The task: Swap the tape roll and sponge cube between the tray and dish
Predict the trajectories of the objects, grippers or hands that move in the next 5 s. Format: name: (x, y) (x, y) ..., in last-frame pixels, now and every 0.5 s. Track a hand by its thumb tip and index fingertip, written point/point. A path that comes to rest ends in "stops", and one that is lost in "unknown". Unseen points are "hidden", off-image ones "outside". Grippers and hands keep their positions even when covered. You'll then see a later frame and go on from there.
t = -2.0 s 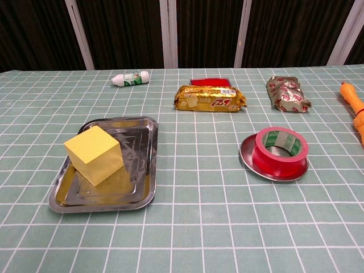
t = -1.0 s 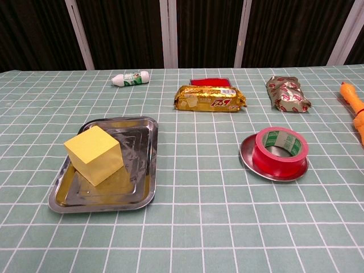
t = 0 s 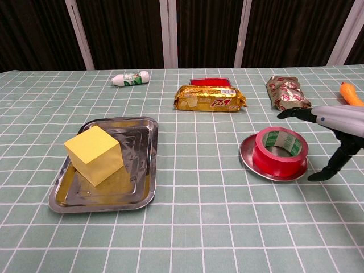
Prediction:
red tape roll: (280, 151) (278, 153) (271, 150) (244, 127) (213, 127) (206, 126) stops
yellow sponge cube: (95, 155) (95, 155) (95, 155) (95, 155) (95, 155) (95, 155) (95, 155) (95, 155) (95, 155) (97, 147) (133, 134)
left robot hand: outside outside outside outside outside outside outside (47, 151)/(91, 102) (77, 173)/(120, 129) (101, 173)/(131, 142) (142, 159)/(165, 131)
right robot hand: (308, 179)/(278, 117) (291, 179)/(264, 125) (275, 171)/(251, 127) (248, 147)/(228, 105) (217, 144)/(198, 103) (221, 135)/(198, 84) (309, 140)/(279, 70) outside outside outside outside

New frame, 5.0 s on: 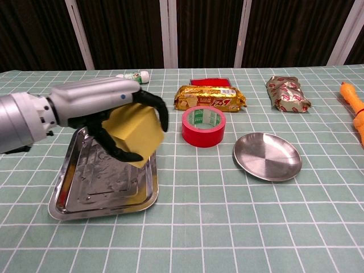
red tape roll: (204, 126) hidden (204, 126) (204, 126) (204, 126) (204, 126) (204, 126) (202, 125) (184, 112) (119, 128) (110, 146)
yellow sponge cube: (133, 134) (202, 160) (218, 174) stops
left robot hand: (142, 159)/(165, 131) (215, 187)/(237, 160) (216, 210)/(254, 172) (216, 154)/(258, 102) (195, 119)/(222, 80) (198, 136)/(218, 102) (203, 149)/(229, 115) (208, 148)/(229, 120) (194, 133)/(211, 106) (124, 150)/(147, 122) (110, 168)/(139, 137)

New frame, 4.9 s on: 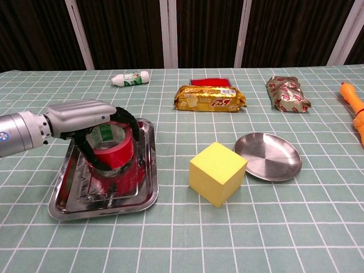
yellow sponge cube: (218, 174) (218, 174) (218, 174) (218, 174) (219, 174) (225, 174) (234, 151) (254, 136) (270, 140) (276, 145) (272, 144)
left robot hand: (110, 169)/(137, 140) (89, 156)/(125, 113) (11, 122)/(38, 57) outside outside outside outside outside outside outside outside
right robot hand: outside outside outside outside (208, 193)/(170, 129) (214, 193)/(179, 138) (222, 169)/(191, 118) (242, 151)/(213, 105) (259, 153)/(230, 111) (268, 157)/(234, 108) (275, 151)/(238, 94)

